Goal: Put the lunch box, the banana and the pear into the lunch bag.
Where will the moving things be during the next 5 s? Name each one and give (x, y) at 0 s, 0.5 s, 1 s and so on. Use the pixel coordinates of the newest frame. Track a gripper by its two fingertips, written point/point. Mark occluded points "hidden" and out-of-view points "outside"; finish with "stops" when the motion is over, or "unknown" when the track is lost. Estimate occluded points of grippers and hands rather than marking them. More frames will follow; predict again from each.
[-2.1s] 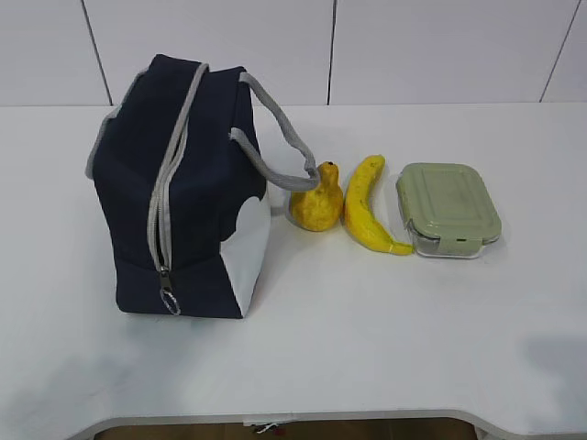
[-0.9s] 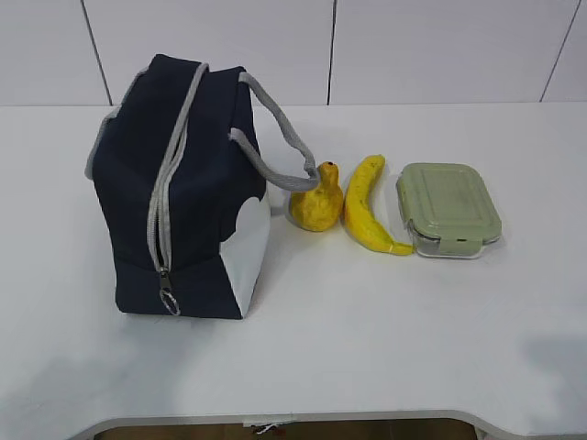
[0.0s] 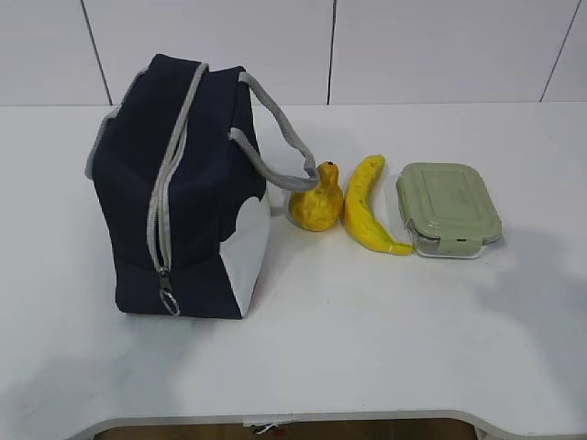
robot's right gripper: outside outside (548, 155)/outside (511, 149)/(531, 171) (506, 164)/(524, 186) (505, 171)/(526, 193) (486, 186)/(507, 207) (476, 186)/(497, 204) (469, 192)/(489, 209) (453, 191)/(471, 210) (455, 194)/(470, 209)

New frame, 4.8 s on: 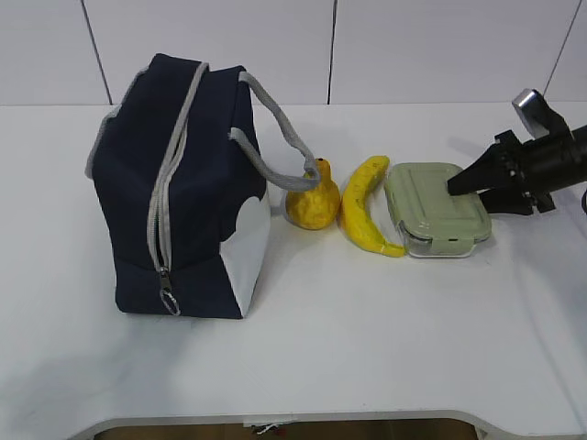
green-lidded lunch box: (437, 209) (437, 209) (439, 210) (444, 193) (449, 154) (397, 108) (328, 83) (298, 67) (282, 51) (244, 52) (233, 54)
robot's left gripper: outside outside outside outside outside outside outside (50, 95)/(71, 85) (110, 107)/(137, 98) (128, 116)/(142, 111) (140, 102)/(141, 101)
robot's right gripper: (454, 192)/(470, 208) (455, 194)/(469, 209) (459, 194)/(473, 209) (468, 183)/(484, 198) (475, 141)/(491, 158) (429, 81)/(443, 102) (352, 61)/(366, 87) (318, 37)/(330, 68) (316, 24)/(327, 57) (275, 23)/(287, 58) (266, 25)/(281, 57)

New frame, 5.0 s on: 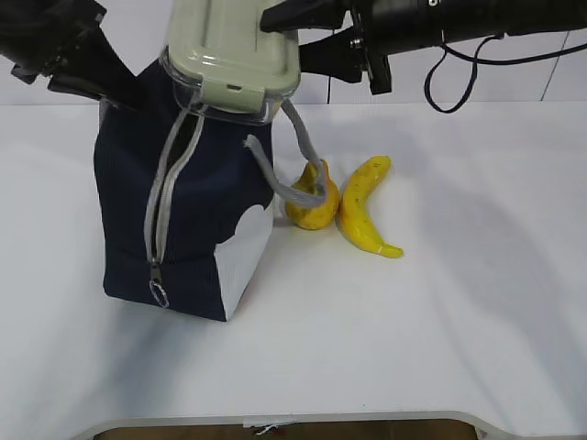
navy lunch bag: (185, 188) (203, 180) (197, 177) (190, 177) (181, 181) (171, 185) (169, 190) (167, 195) stops
green-lidded lunch box: (232, 54) (265, 119) (235, 121) (213, 130) (202, 148) (191, 165) (184, 176) (178, 186) (176, 188) (174, 191) (173, 194)
robot's left gripper: (141, 101)/(142, 101) (153, 86)/(153, 86) (162, 73)/(162, 73) (163, 71)/(163, 70) (167, 82)/(167, 82) (176, 107)/(176, 107) (166, 118)/(166, 118) (163, 117)/(163, 117) (147, 112)/(148, 112) (141, 111)/(142, 110) (141, 112)/(141, 111)
robot's right gripper: (267, 26)/(282, 58) (293, 94)/(313, 112) (261, 90)/(282, 110) (225, 96)/(248, 116) (206, 125)/(227, 146) (205, 143)/(225, 163) (203, 174)/(222, 192) (198, 185)/(219, 207) (182, 186)/(209, 216) (183, 185)/(208, 216) (183, 166)/(213, 190)

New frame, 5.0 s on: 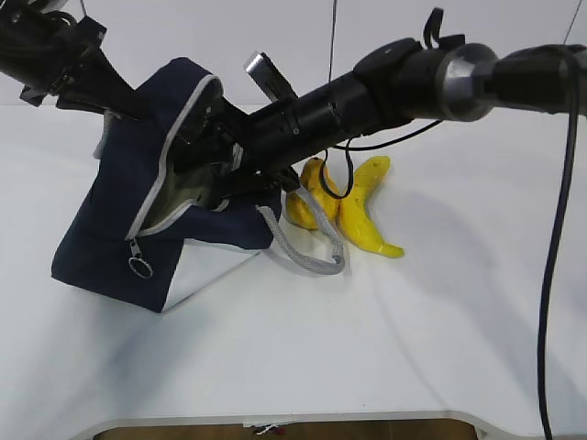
yellow banana: (362, 209) (362, 209) (362, 209) (362, 209) (362, 209) (363, 204) (365, 194) (350, 181) (269, 160) (230, 167) (216, 177)
robot's left gripper: (141, 112)/(141, 111) (141, 112)/(141, 111) (141, 114)/(141, 114) (141, 116)/(142, 115) (141, 116)/(142, 116) (141, 116)/(142, 116) (141, 116)/(142, 116) (141, 116)/(142, 115) (146, 101)/(146, 101) (151, 89)/(151, 88) (153, 91)/(153, 91)
robot's right gripper: (183, 166)/(213, 190) (234, 140)/(274, 151) (338, 137)/(382, 133) (356, 163)/(400, 162) (345, 178)/(386, 182) (341, 194)/(380, 200) (349, 196)/(367, 199) (327, 141)/(344, 142) (234, 113)/(251, 120) (199, 125)/(218, 133) (191, 129)/(222, 142)

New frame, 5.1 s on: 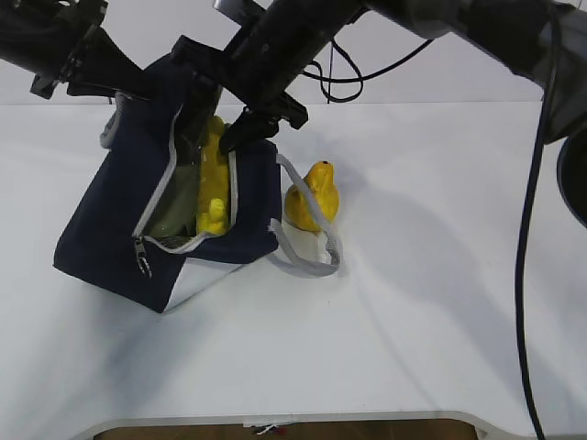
yellow banana: (214, 179) (207, 172) (204, 169) (204, 169) (204, 169) (204, 169) (204, 169) (204, 169) (205, 169) (208, 169) (210, 169)
yellow pear: (313, 199) (310, 197) (309, 196) (309, 196) (309, 196) (310, 197) (312, 196) (278, 152) (240, 117) (221, 151) (203, 185)
robot's left gripper: (153, 92)/(153, 91) (153, 92)/(154, 91) (128, 90)/(129, 90) (129, 91)/(129, 91) (126, 95)/(127, 95) (126, 95)/(127, 95) (126, 95)/(127, 95) (125, 97)/(126, 97) (129, 88)/(129, 88) stops
robot's right gripper: (184, 126)/(223, 143) (182, 95)/(224, 112) (246, 77)/(288, 80) (294, 142)/(332, 134) (299, 151)/(336, 146) (295, 177)/(332, 171) (306, 174)/(329, 171) (314, 136)/(335, 133) (238, 75)/(262, 82) (208, 102)/(231, 112) (198, 101)/(243, 113)

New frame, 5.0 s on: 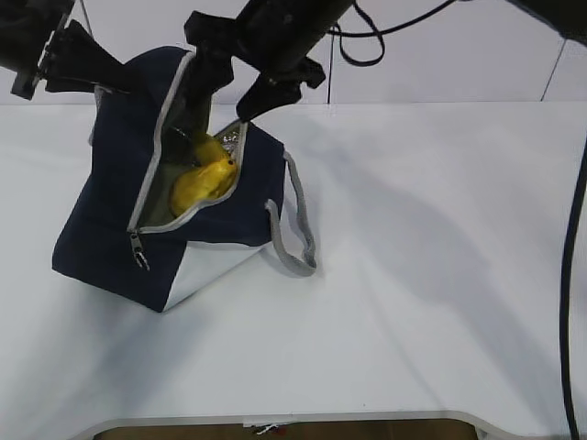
navy lunch bag: (165, 186) (165, 186) (165, 186) (169, 184) (198, 174) (265, 168) (279, 170) (279, 173) stops
yellow banana: (210, 169) (210, 169) (211, 169) (213, 167) (221, 159) (278, 155) hidden hidden hidden hidden hidden
yellow pear: (203, 185) (203, 185) (205, 188) (215, 192) (233, 176) (274, 175) (284, 176) stops
robot's left gripper: (133, 86)/(133, 86) (133, 86)/(133, 86) (133, 86)/(133, 86) (133, 86)/(133, 86) (155, 87)/(155, 86) (227, 88)/(227, 88) (245, 90)/(245, 89) (235, 111)/(250, 96) (206, 97)/(225, 76) (141, 95)/(165, 84) (81, 61)/(108, 60)
robot's right gripper: (198, 101)/(243, 113) (243, 129)/(290, 135) (250, 179)/(295, 184) (262, 195)/(273, 197) (300, 130)/(301, 130) (358, 100)/(359, 99) (362, 99)/(363, 98) (314, 107)/(357, 99) (294, 44)/(345, 46) (303, 29)/(352, 35) (314, 45)/(359, 46)

